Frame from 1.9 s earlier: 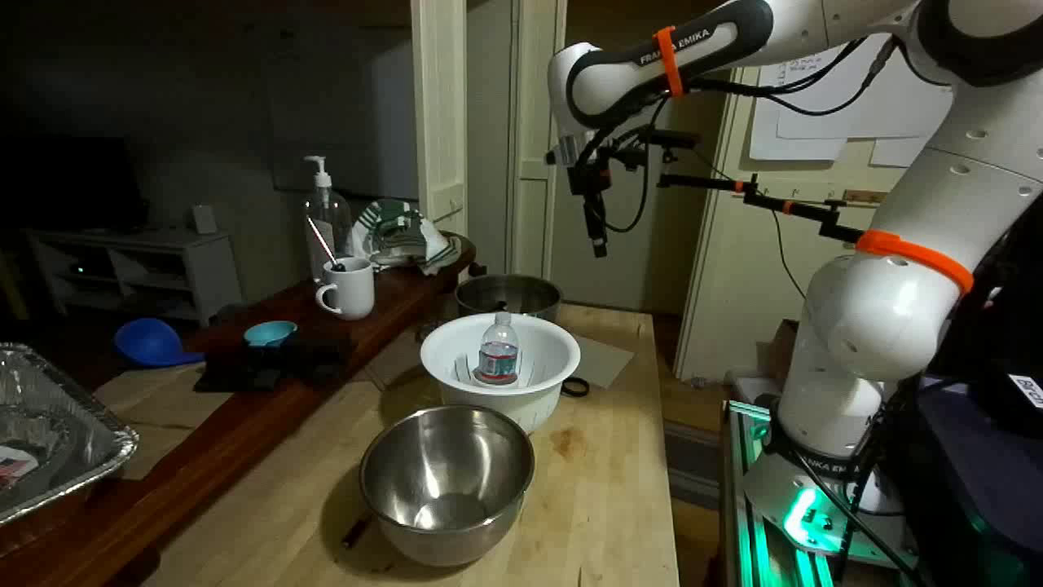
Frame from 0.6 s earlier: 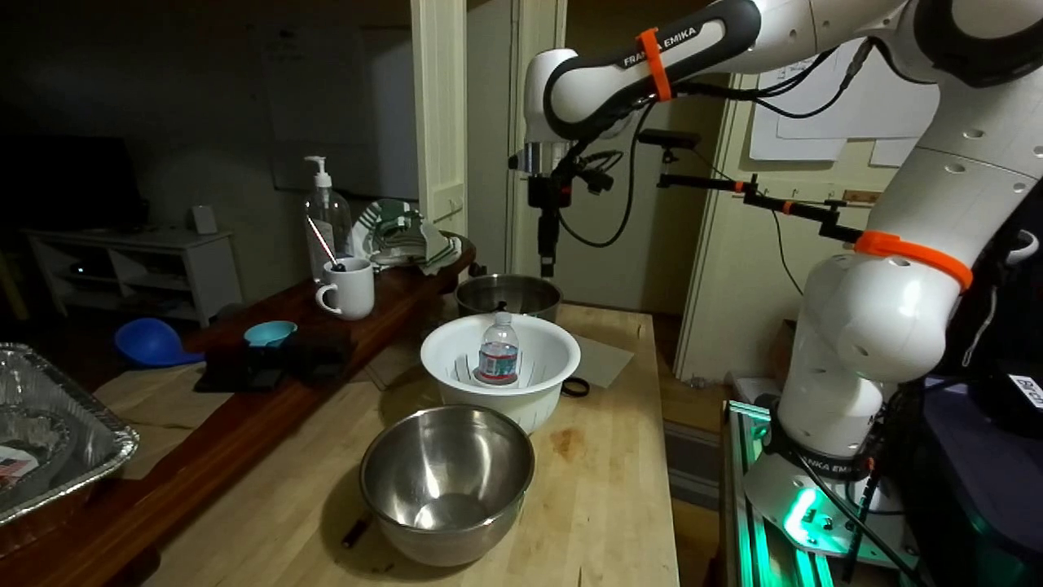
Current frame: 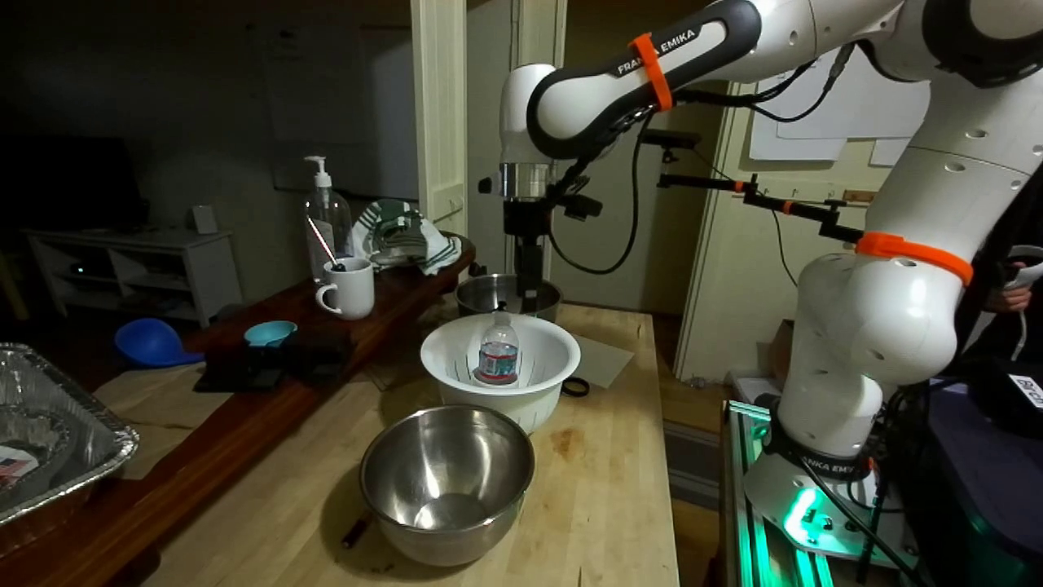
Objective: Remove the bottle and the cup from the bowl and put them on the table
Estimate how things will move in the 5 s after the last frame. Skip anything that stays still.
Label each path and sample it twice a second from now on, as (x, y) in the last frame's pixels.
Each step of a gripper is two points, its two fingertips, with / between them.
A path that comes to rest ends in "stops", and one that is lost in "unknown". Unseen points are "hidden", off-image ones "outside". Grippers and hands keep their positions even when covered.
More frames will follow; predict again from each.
clear plastic water bottle: (499, 367) (499, 367) (499, 367) (499, 367) (500, 357) (525, 319) (579, 250) (631, 233) (643, 231) (631, 236) (614, 253)
gripper: (524, 297)/(531, 312) (514, 310)/(519, 323) (509, 313)/(512, 325) (505, 317)/(507, 326) (504, 321)/(505, 326) (517, 271)/(521, 276) (585, 192)/(586, 196) (659, 181)/(656, 182) (661, 193)/(657, 194) (652, 197)/(644, 199) (623, 217)/(613, 217)

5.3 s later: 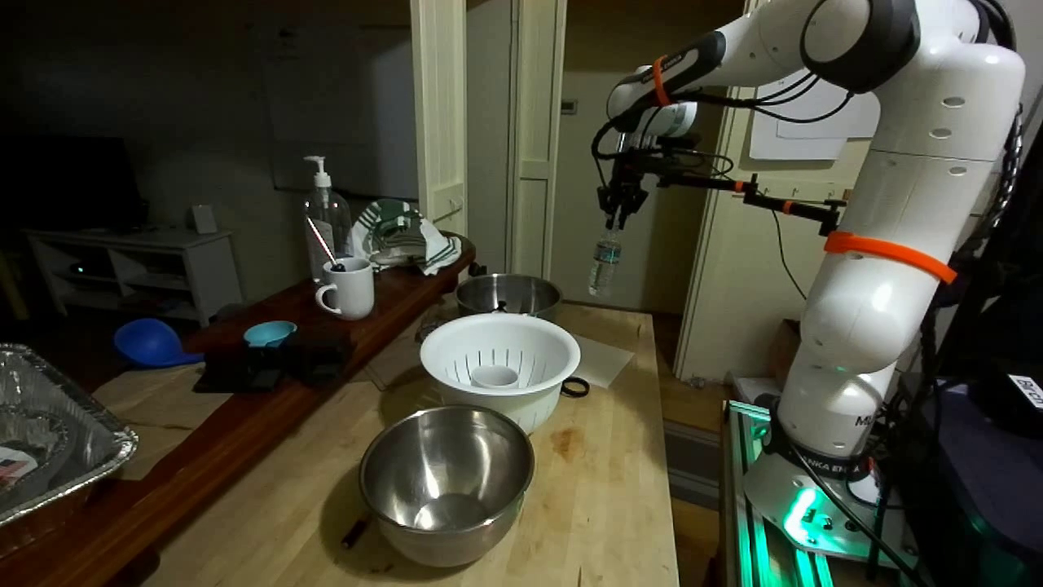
clear plastic water bottle: (605, 264) (596, 264) (583, 279) (583, 282) stops
gripper: (620, 228)/(611, 228) (611, 227)/(602, 227) (596, 244)/(587, 245) (596, 256)/(582, 258) (603, 211)/(576, 215) (557, 213)/(535, 217) (542, 226)/(522, 233) (514, 264)/(496, 276) (511, 312)/(485, 326) (522, 321)/(490, 334) (507, 345)/(479, 355)

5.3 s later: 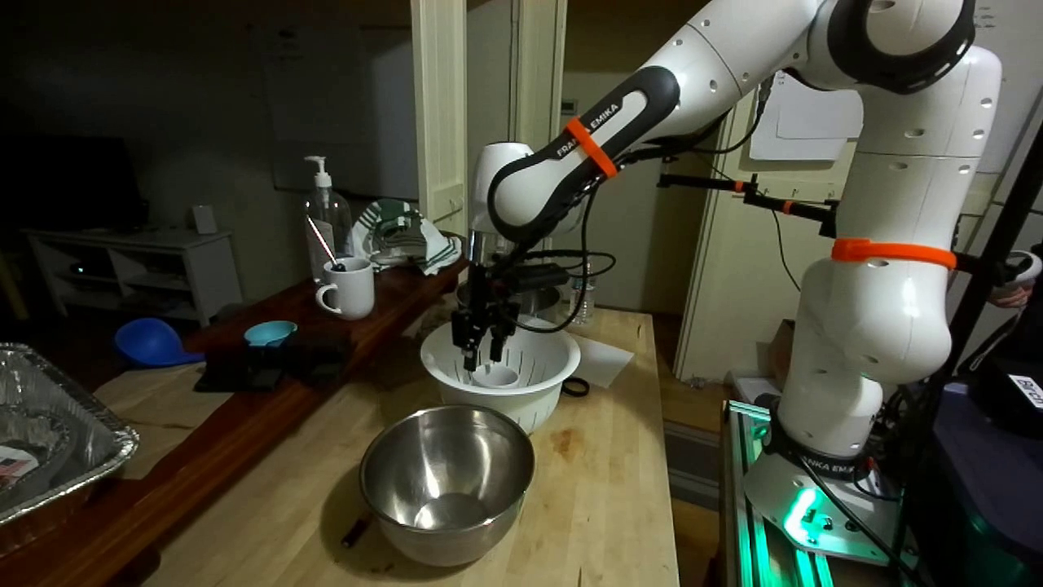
white cup: (495, 396) (495, 396) (497, 396) (505, 370) (520, 316) (551, 281) (590, 291) (613, 317) (621, 326) (644, 320) (645, 316)
gripper: (495, 360)/(472, 369) (485, 379)/(465, 388) (482, 391)/(477, 392) (491, 365)/(487, 367) (511, 310)/(508, 312) (541, 262)/(537, 264) (586, 280)/(582, 281) (606, 311)/(603, 312) (615, 319)/(613, 320) (637, 313)/(635, 315) (639, 307)/(637, 309)

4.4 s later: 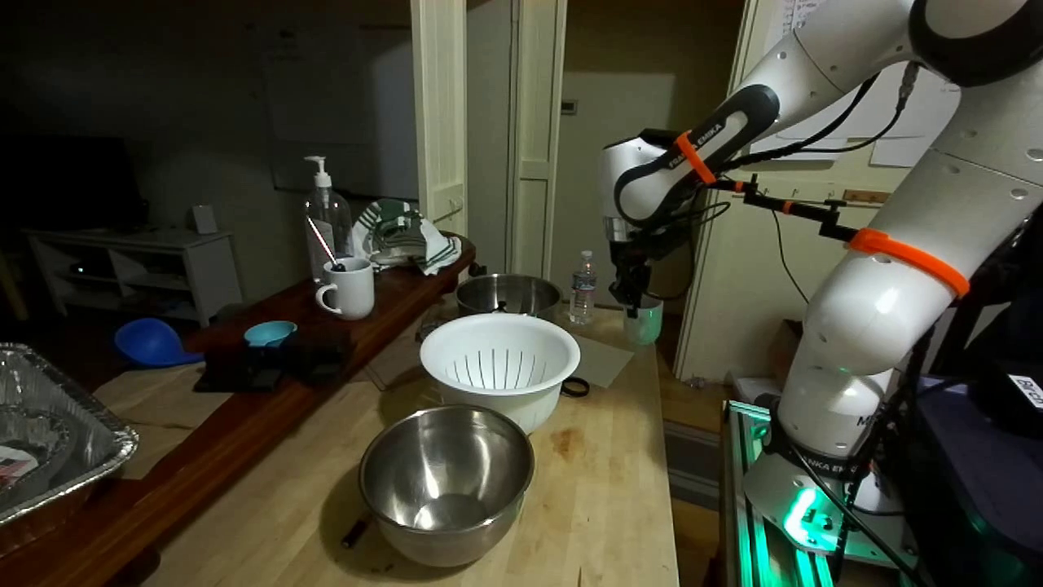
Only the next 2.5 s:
white cup: (642, 321) (647, 317) (631, 311) (611, 306) (606, 321) (601, 333)
gripper: (635, 314)/(633, 316) (642, 309)/(640, 310) (629, 307)/(626, 308) (604, 301)/(602, 303) (602, 316)/(600, 318) (598, 326)/(595, 328)

